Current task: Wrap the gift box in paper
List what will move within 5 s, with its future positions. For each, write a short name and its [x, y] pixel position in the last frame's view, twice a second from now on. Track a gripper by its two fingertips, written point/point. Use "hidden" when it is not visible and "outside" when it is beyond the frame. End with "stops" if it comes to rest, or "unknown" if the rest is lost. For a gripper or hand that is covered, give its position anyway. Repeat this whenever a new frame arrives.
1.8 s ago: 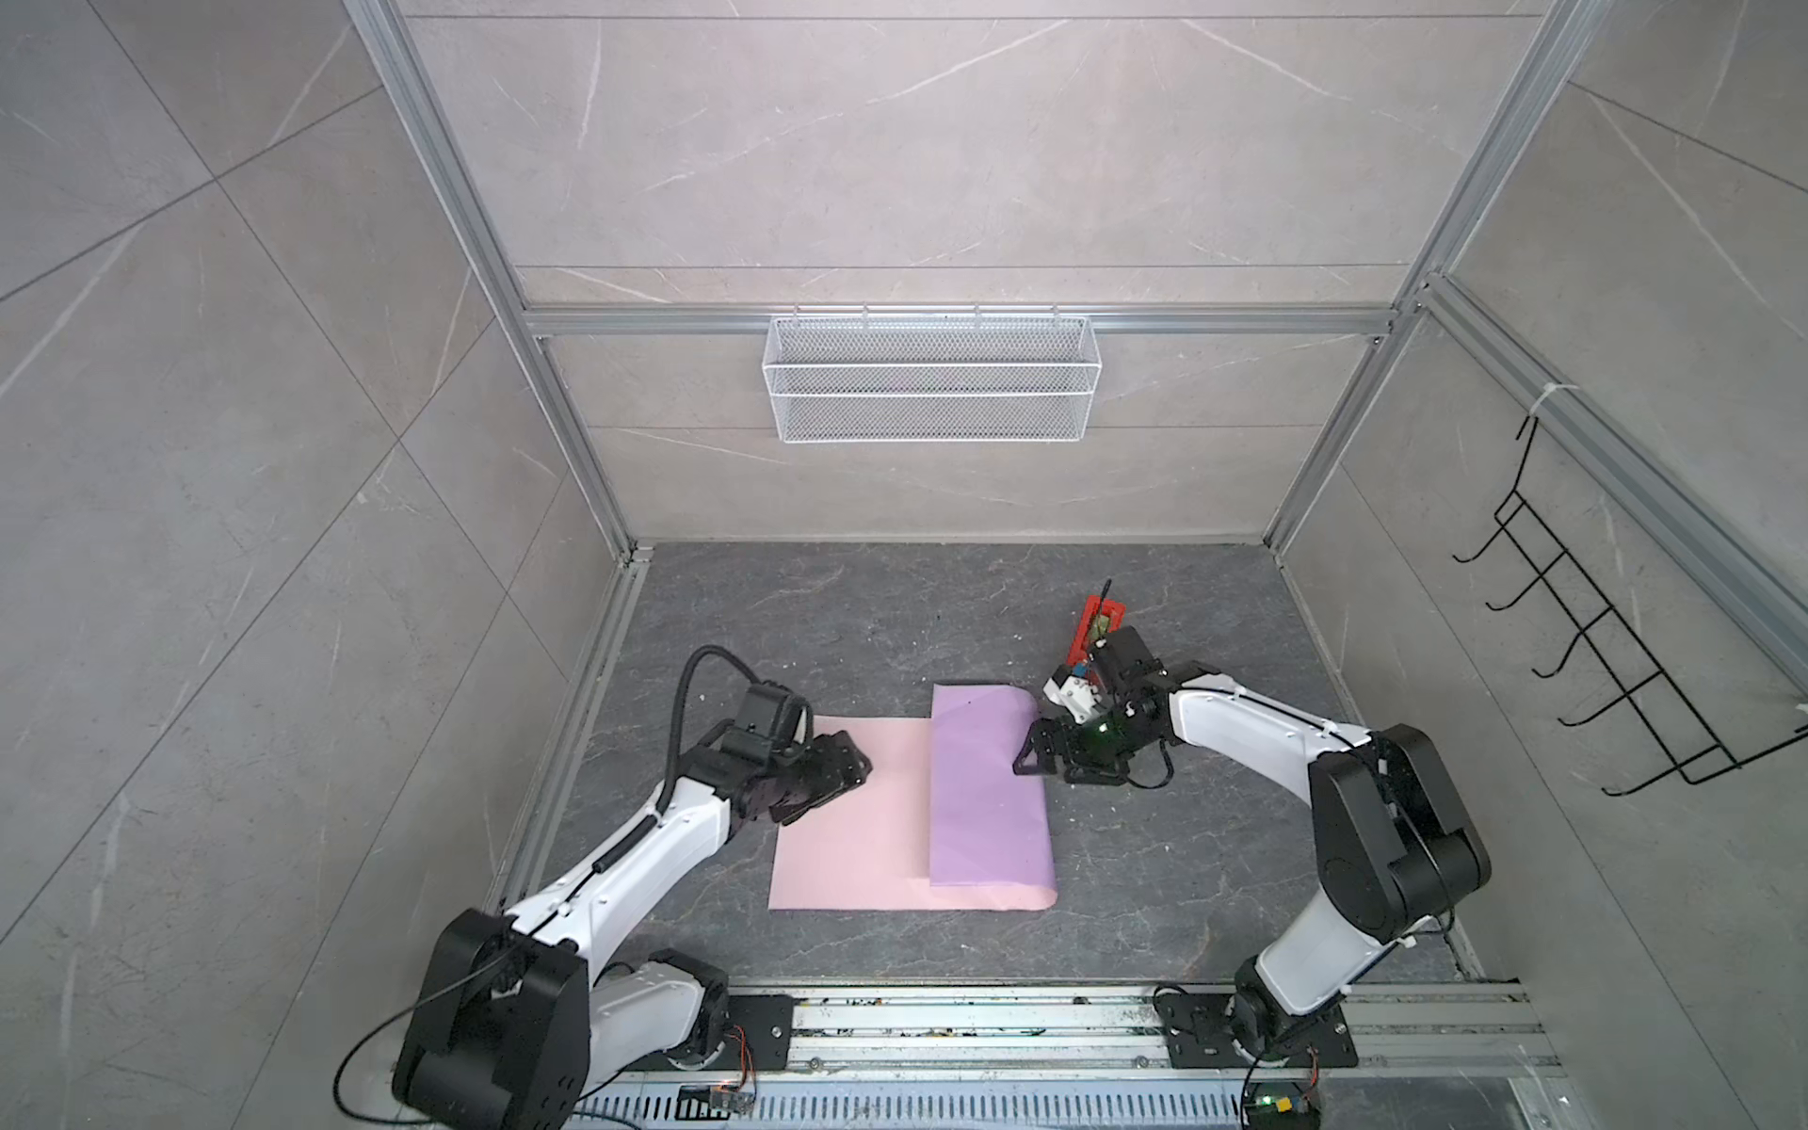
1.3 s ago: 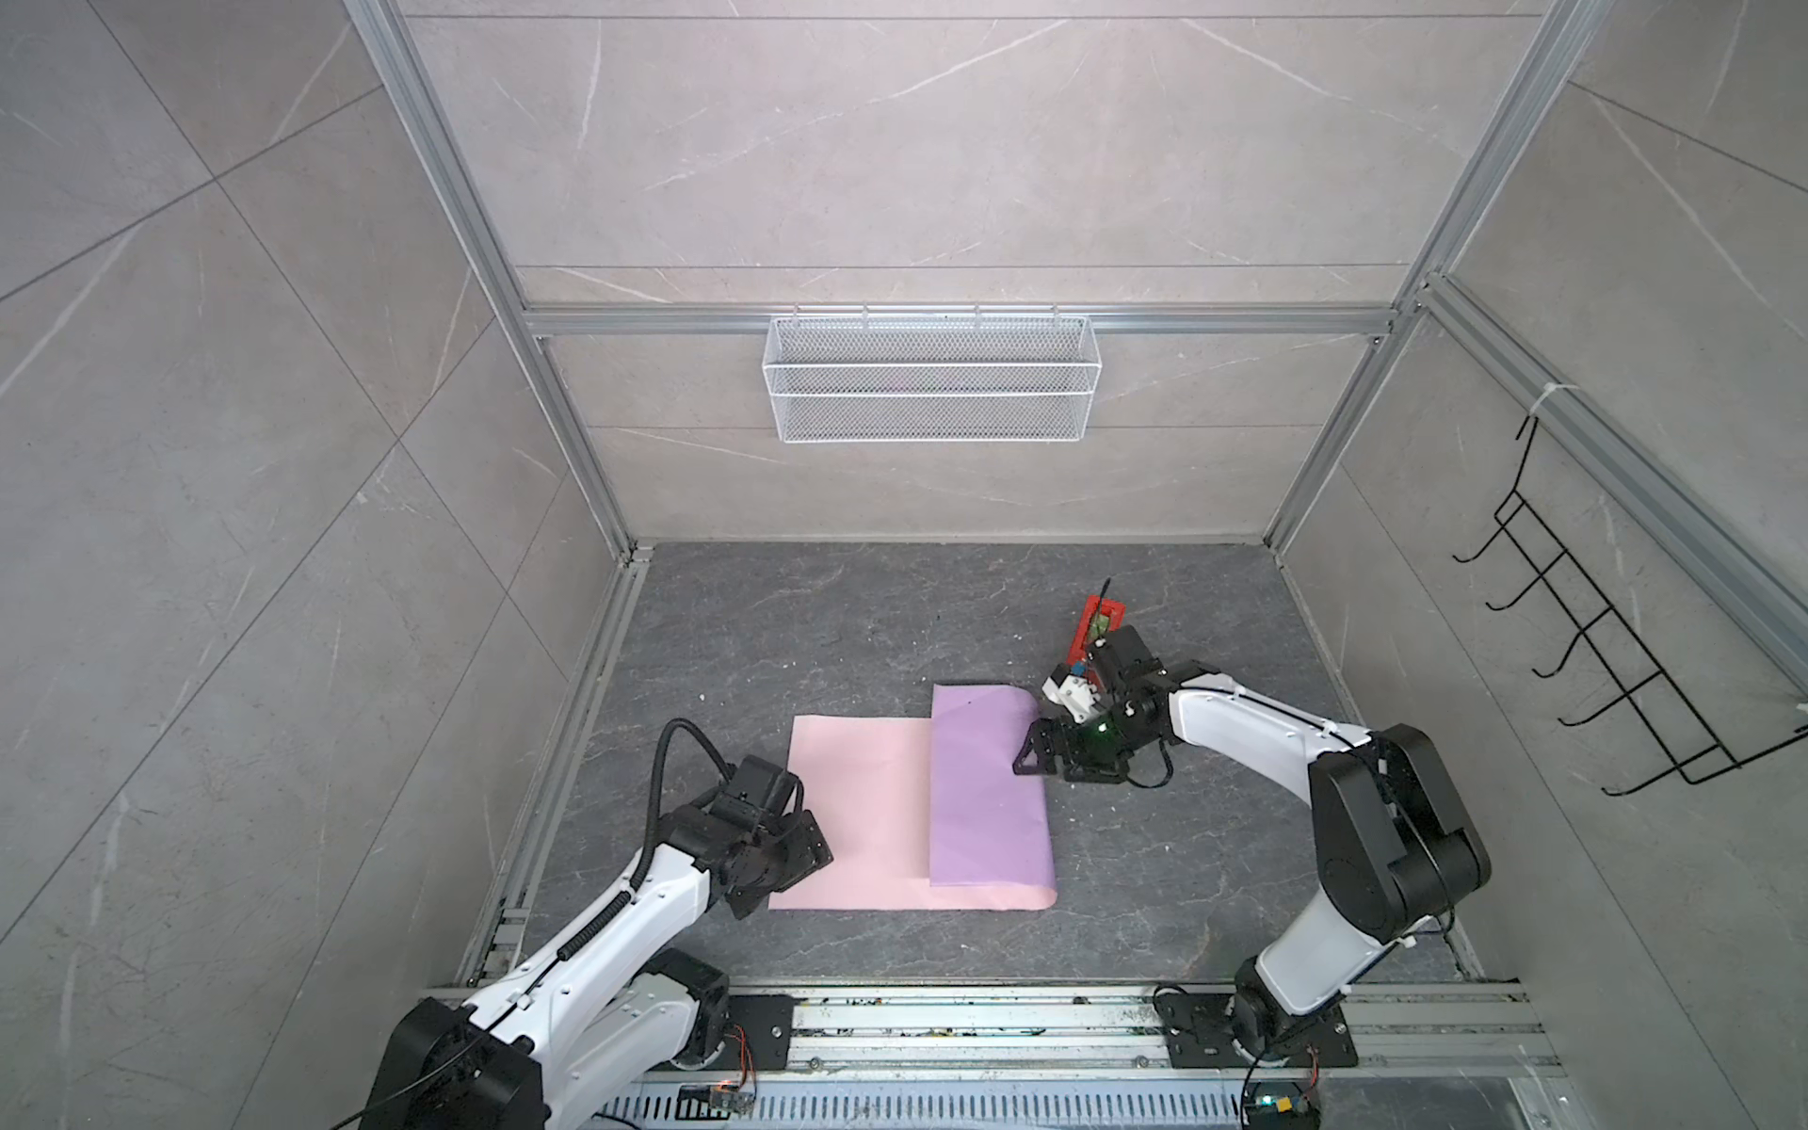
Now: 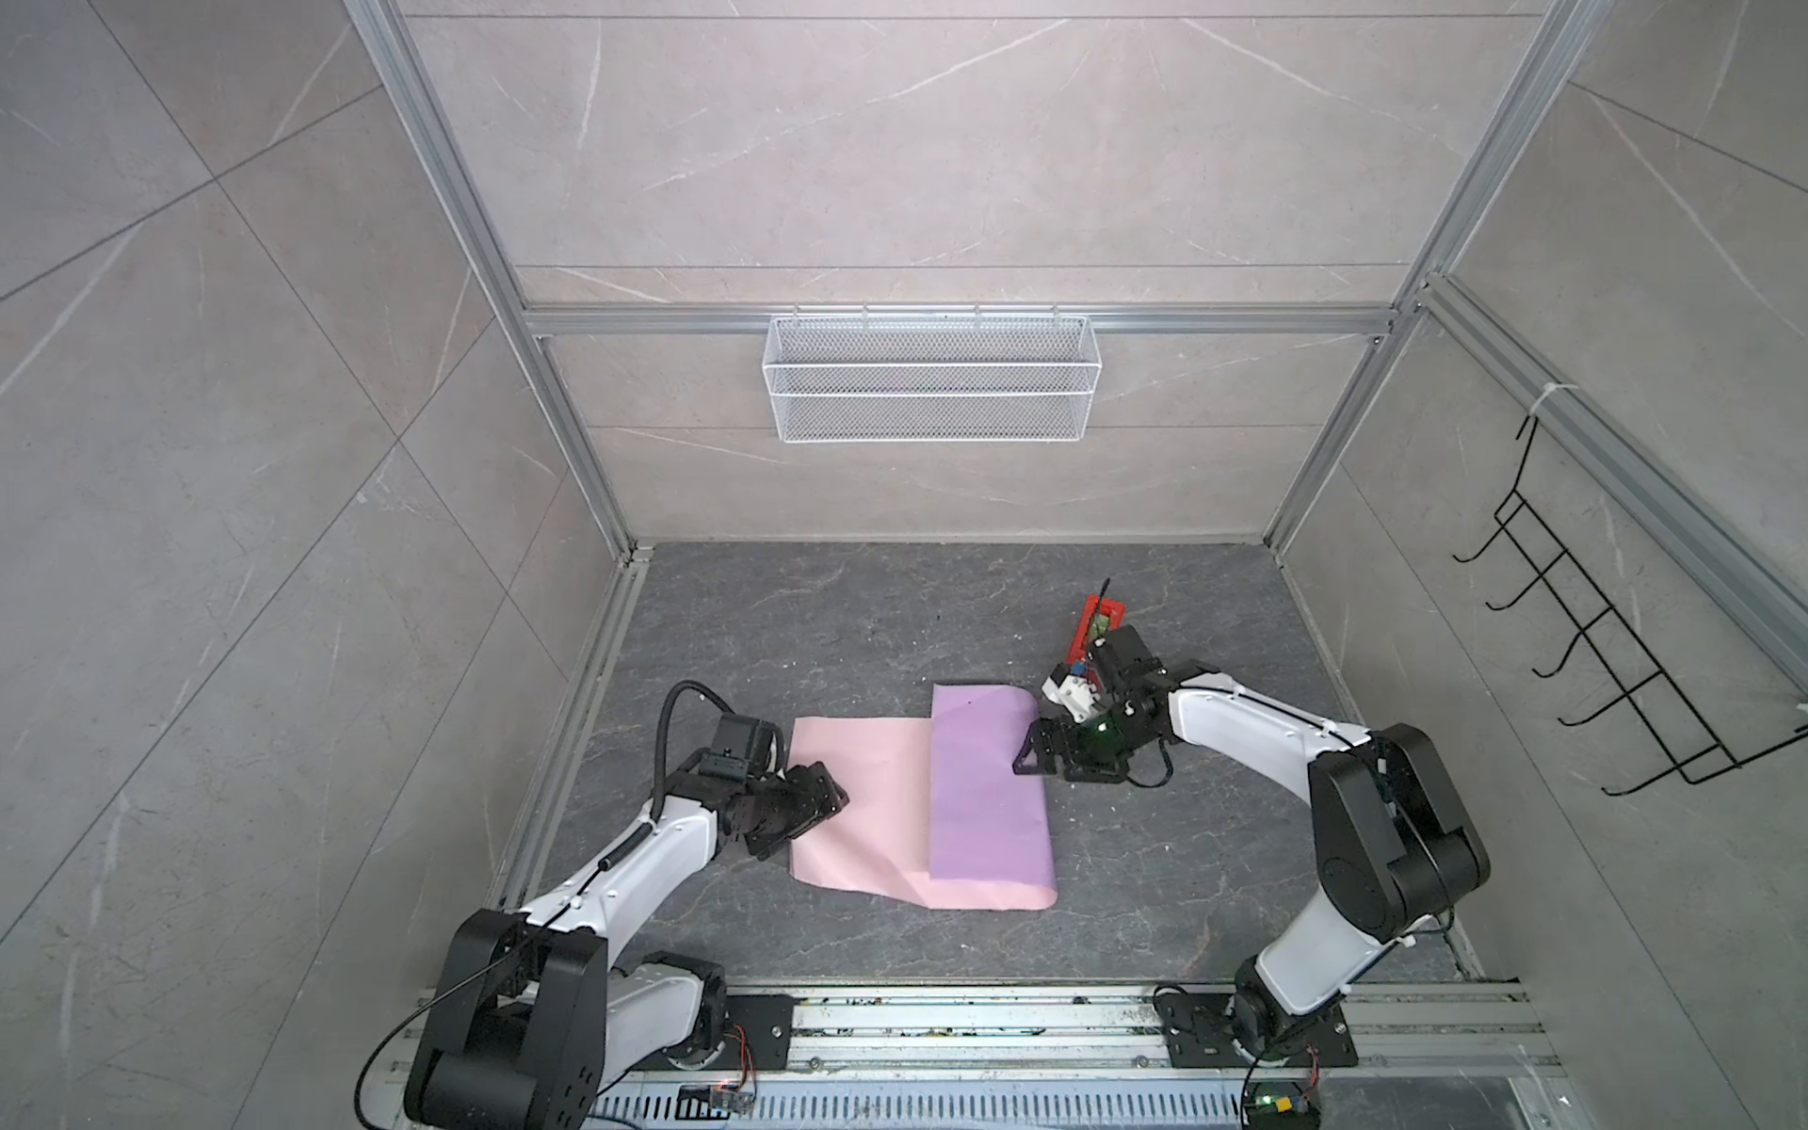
pink and purple wrapping paper: [924, 805] [921, 805] [925, 802] [928, 801] [929, 799] [932, 799] [935, 799] [939, 799] [950, 799] [969, 799] [977, 799]
left gripper: [836, 814]/[848, 794] [828, 791]/[842, 777] [812, 788]/[824, 777] [812, 788]/[821, 777] [814, 788]/[819, 777] [819, 785]/[824, 774] [828, 780]/[833, 768] [837, 776]/[842, 765] [862, 771]/[868, 759] [903, 764]/[909, 753] [932, 768]/[939, 758]

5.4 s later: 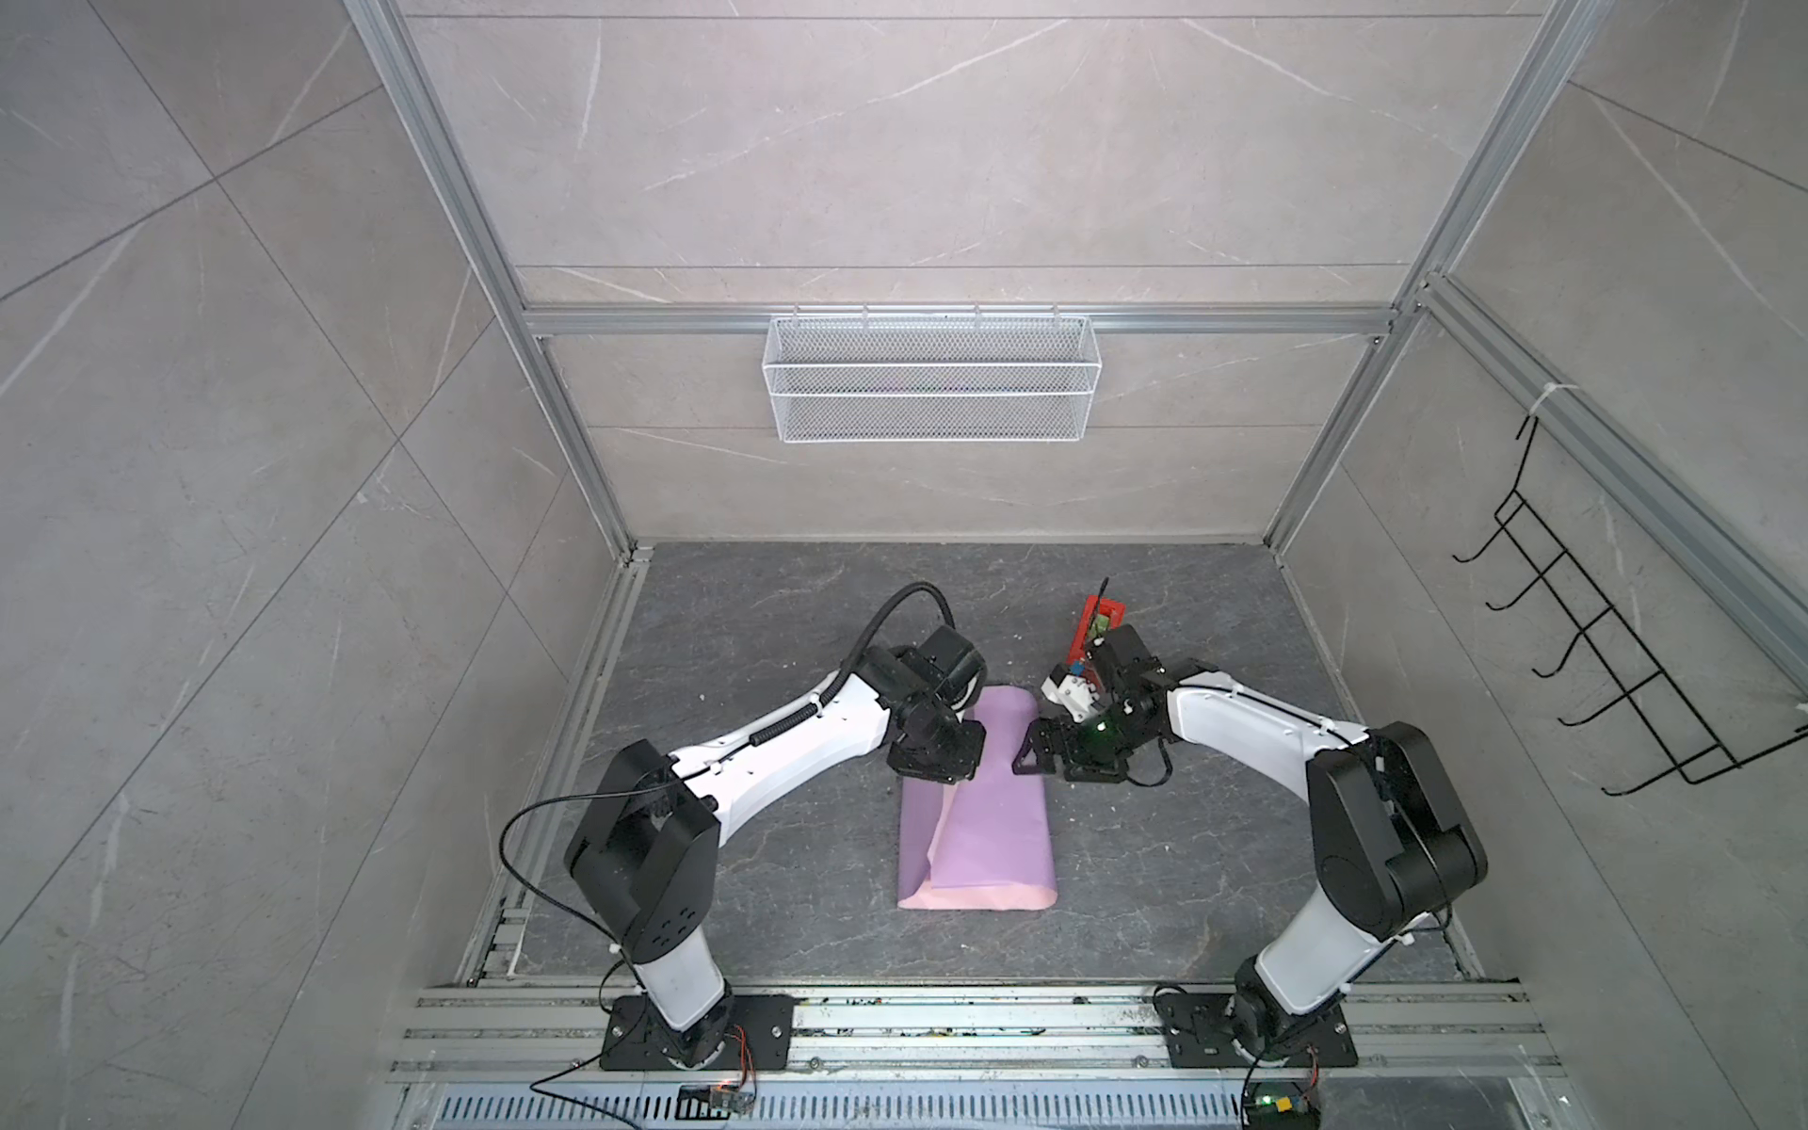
left gripper: [963, 780]/[972, 771] [983, 785]/[991, 776] [997, 783]/[1006, 774] stops

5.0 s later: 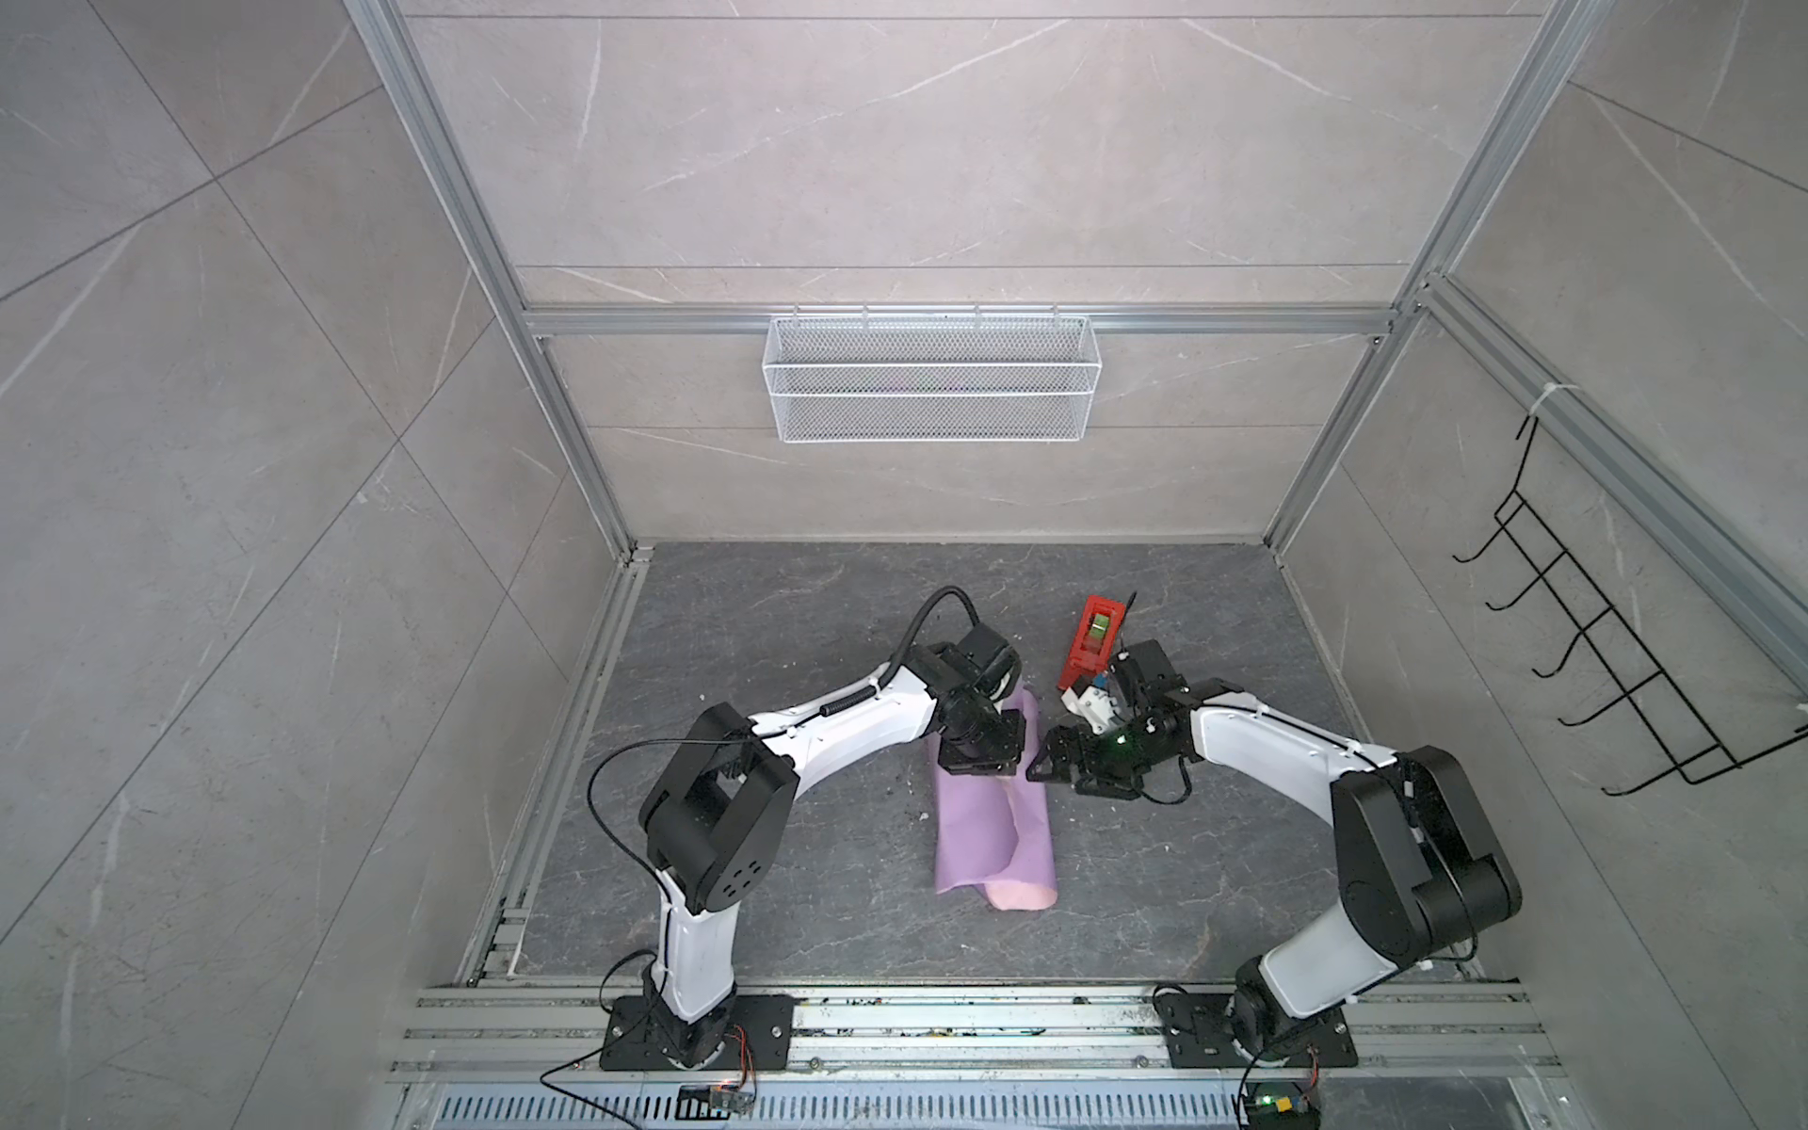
left gripper: [1009, 774]/[1017, 766] [1011, 774]/[1019, 766] [1014, 776]/[1022, 768] [1014, 777]/[1023, 768] [1017, 780]/[1025, 768] [1028, 777]/[1034, 768] [1042, 777]/[1048, 766] [1048, 777]/[1054, 766] [1042, 783]/[1048, 771] [1015, 782]/[1015, 757] [988, 781]/[981, 743]
right gripper: [1028, 777]/[1045, 737] [1028, 777]/[1045, 737] [1028, 777]/[1045, 737] [1028, 777]/[1045, 737] [1028, 777]/[1045, 737] [1037, 774]/[1054, 732] [1057, 743]/[1071, 709] [1040, 743]/[1051, 706] [1040, 757]/[1054, 720] stops

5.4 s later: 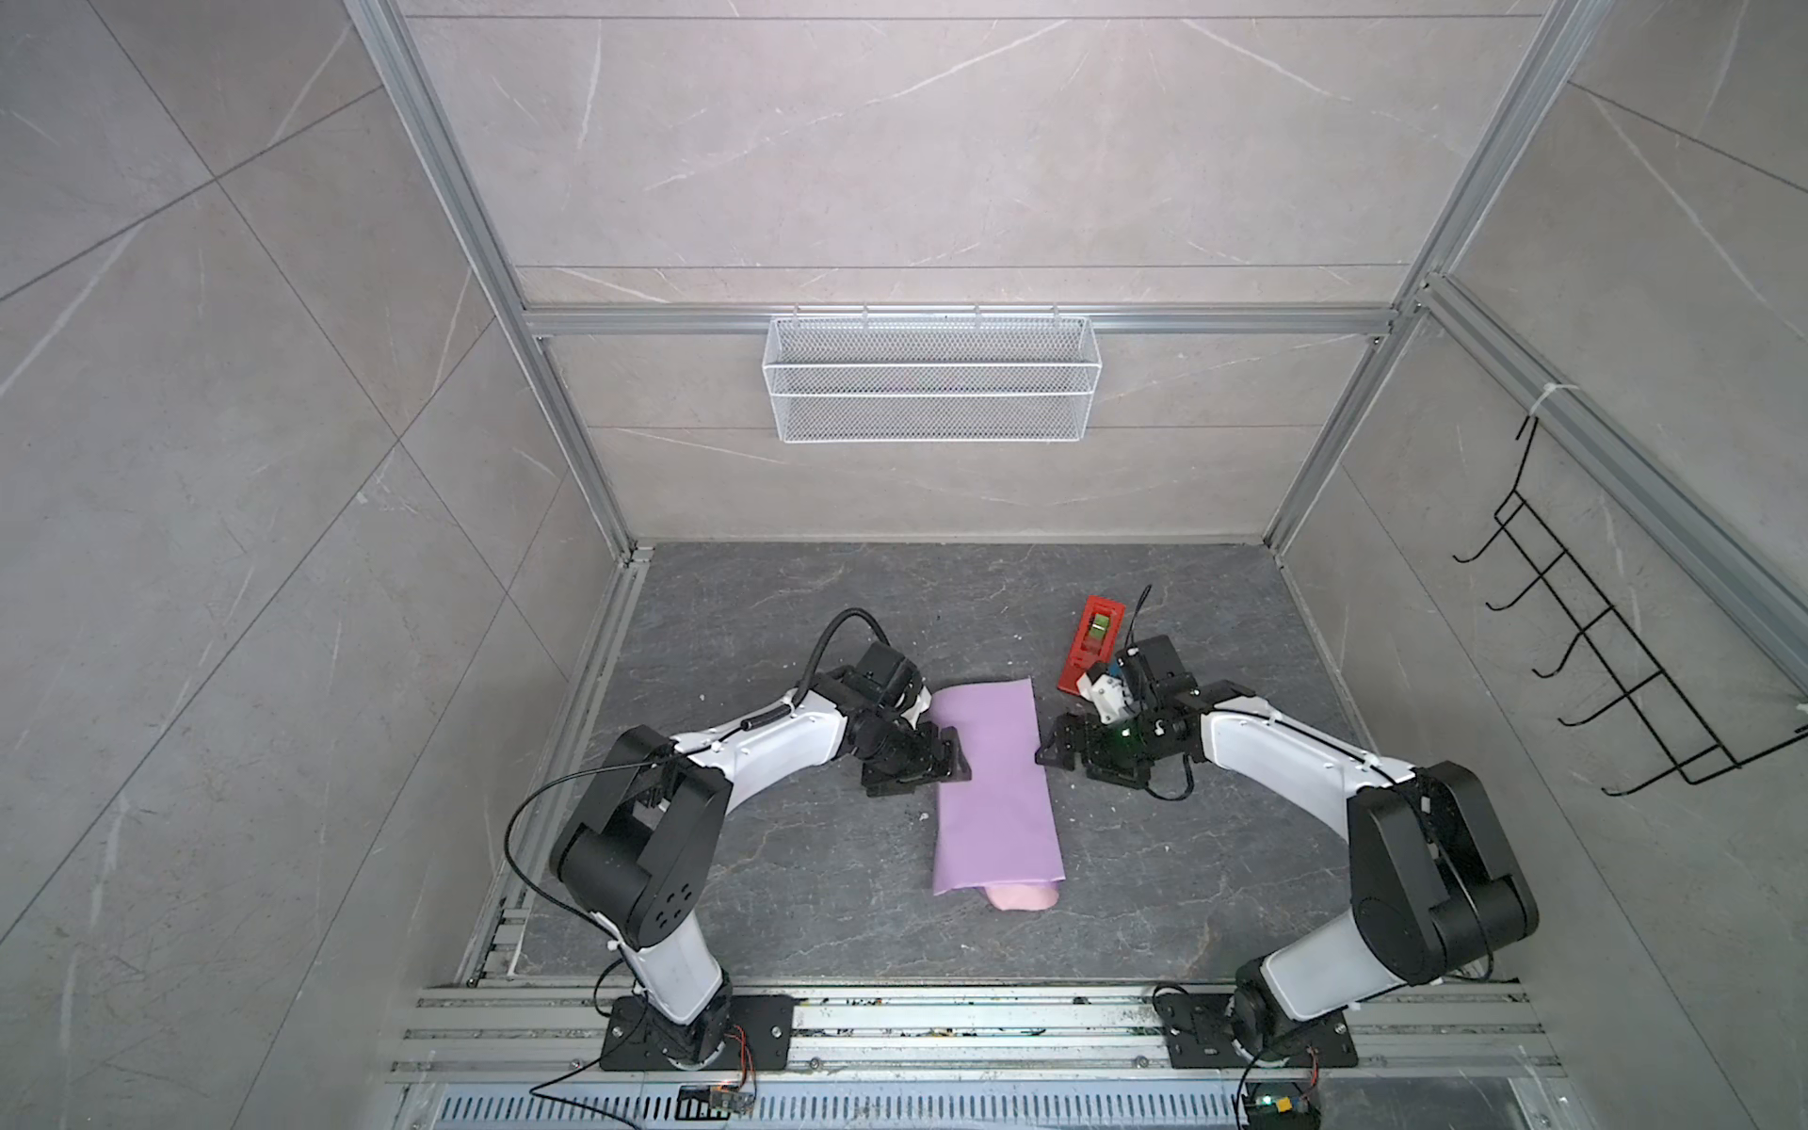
right gripper: [1037, 760]/[1054, 723] [1074, 698]/[1090, 664] [1085, 650]/[1105, 624] [1085, 652]/[1101, 630] [1083, 651]/[1095, 637] stops

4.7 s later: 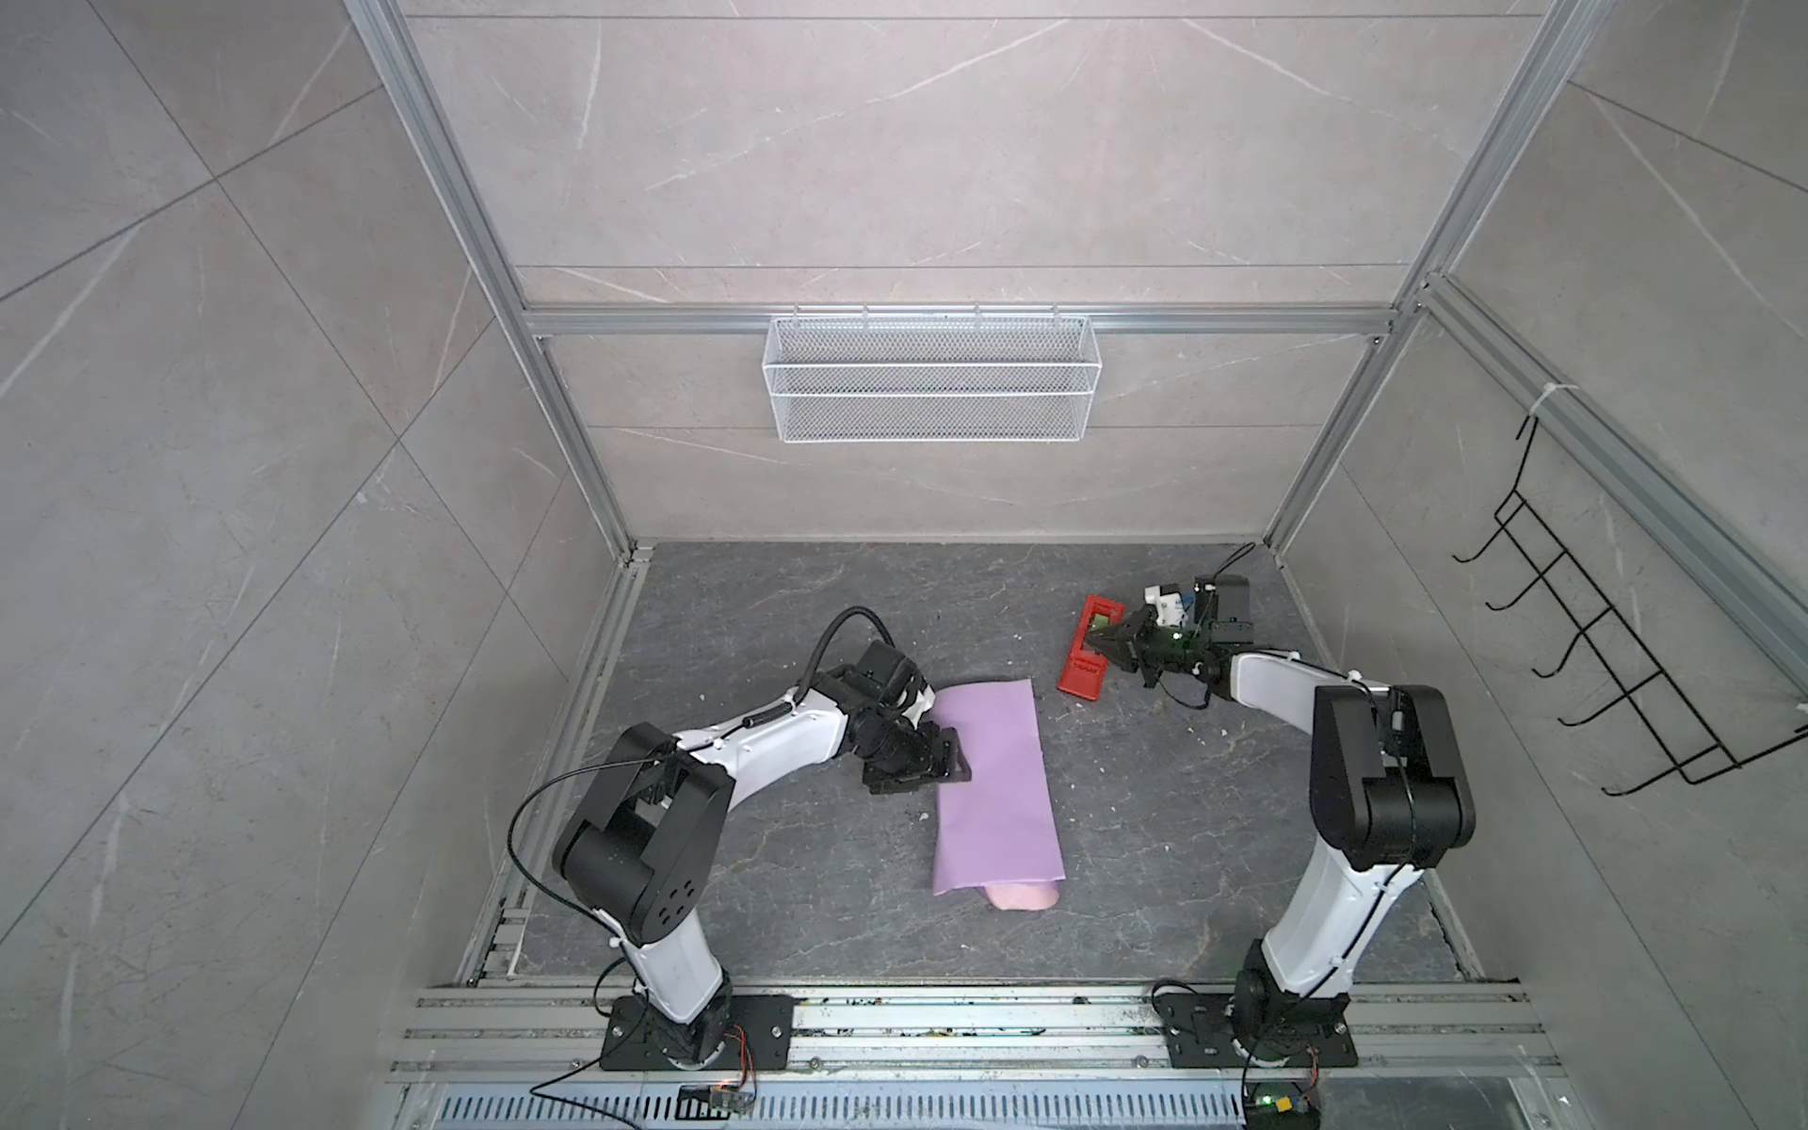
red tape dispenser: [1090, 647] [1082, 667] [1081, 671] [1079, 686] stops
right gripper: [1088, 644]/[1090, 636] [1081, 641]/[1084, 633] [1080, 640]/[1082, 632] [1082, 631]/[1085, 623] [1080, 618]/[1083, 612] [1071, 658]/[1074, 650] [1065, 703]/[1068, 695] [1062, 720]/[1065, 712] stops

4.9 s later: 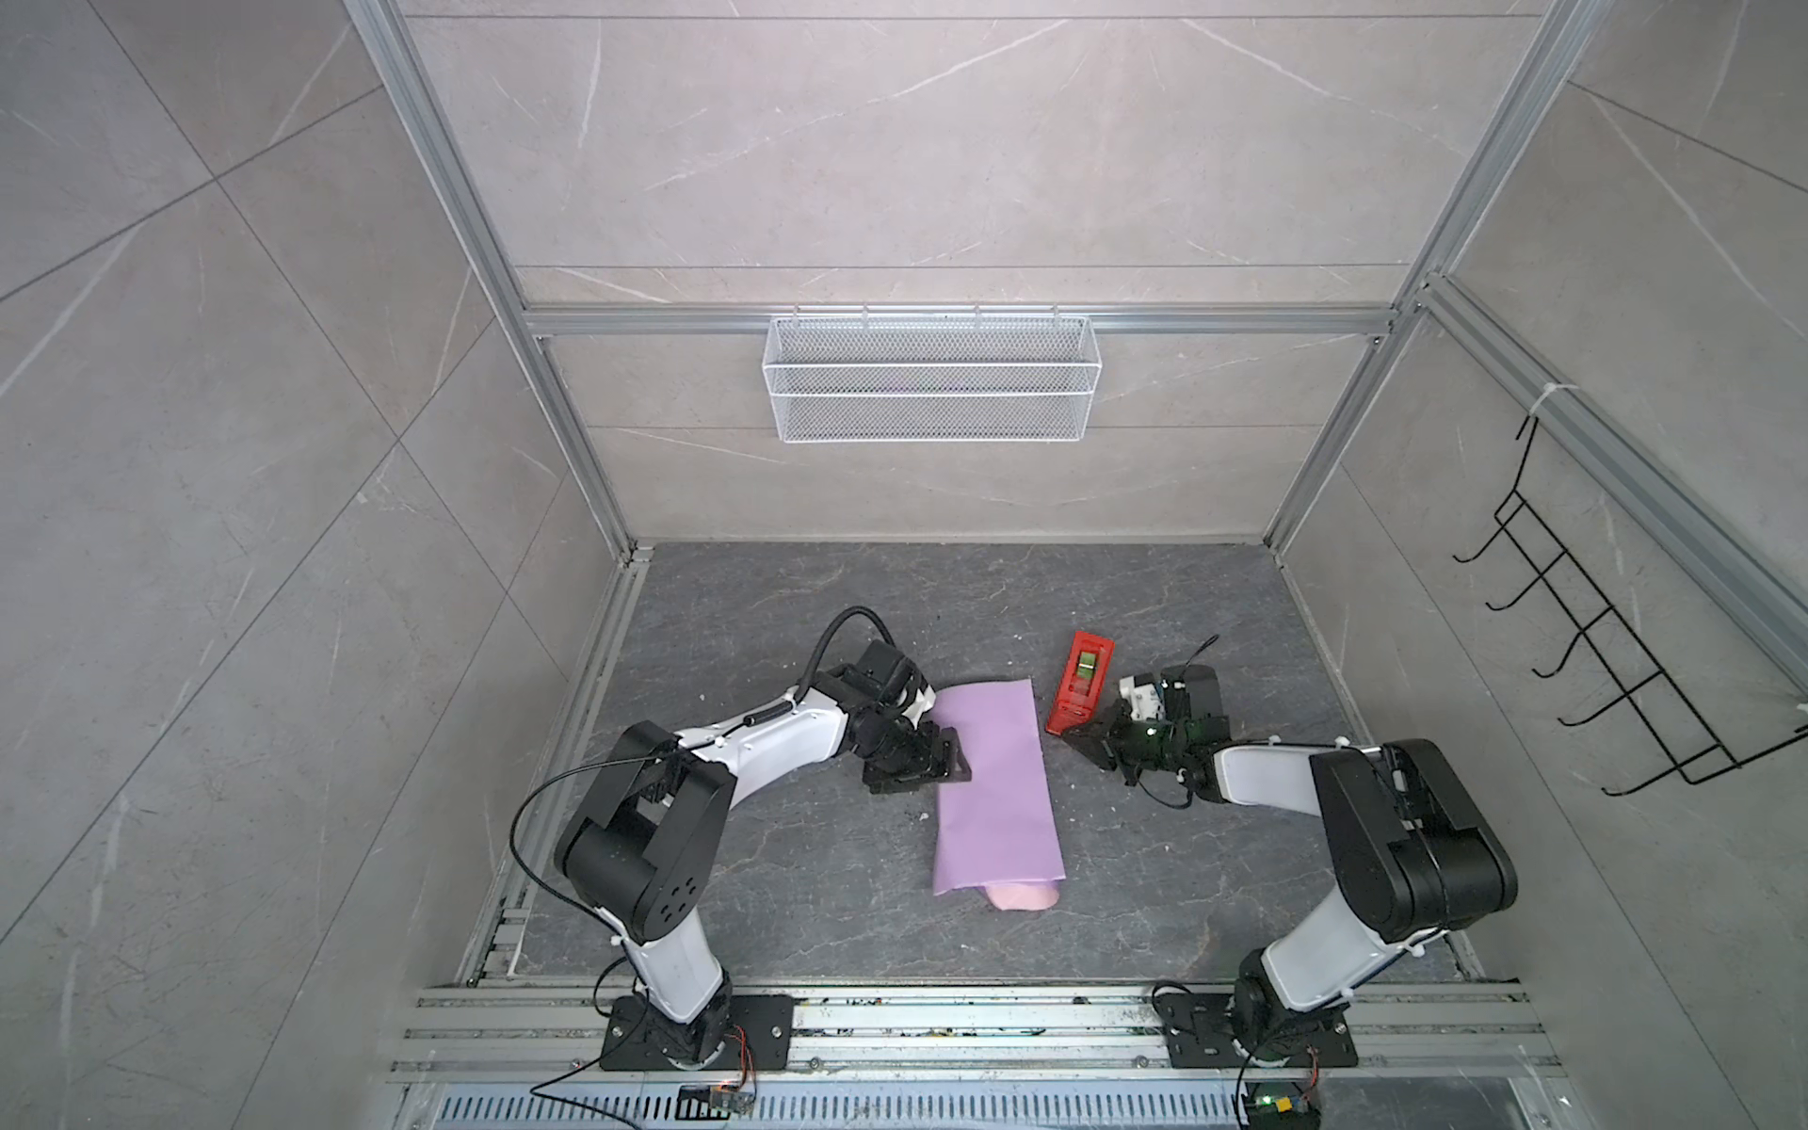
right gripper: [1062, 734]/[1065, 726] [1060, 736]/[1063, 727] [1062, 740]/[1065, 731] [1070, 743]/[1073, 734] [1087, 746]/[1089, 737] [1095, 725]/[1098, 716] [1049, 718]/[1054, 709] [1027, 725]/[1033, 717] [1031, 740]/[1037, 731] stops

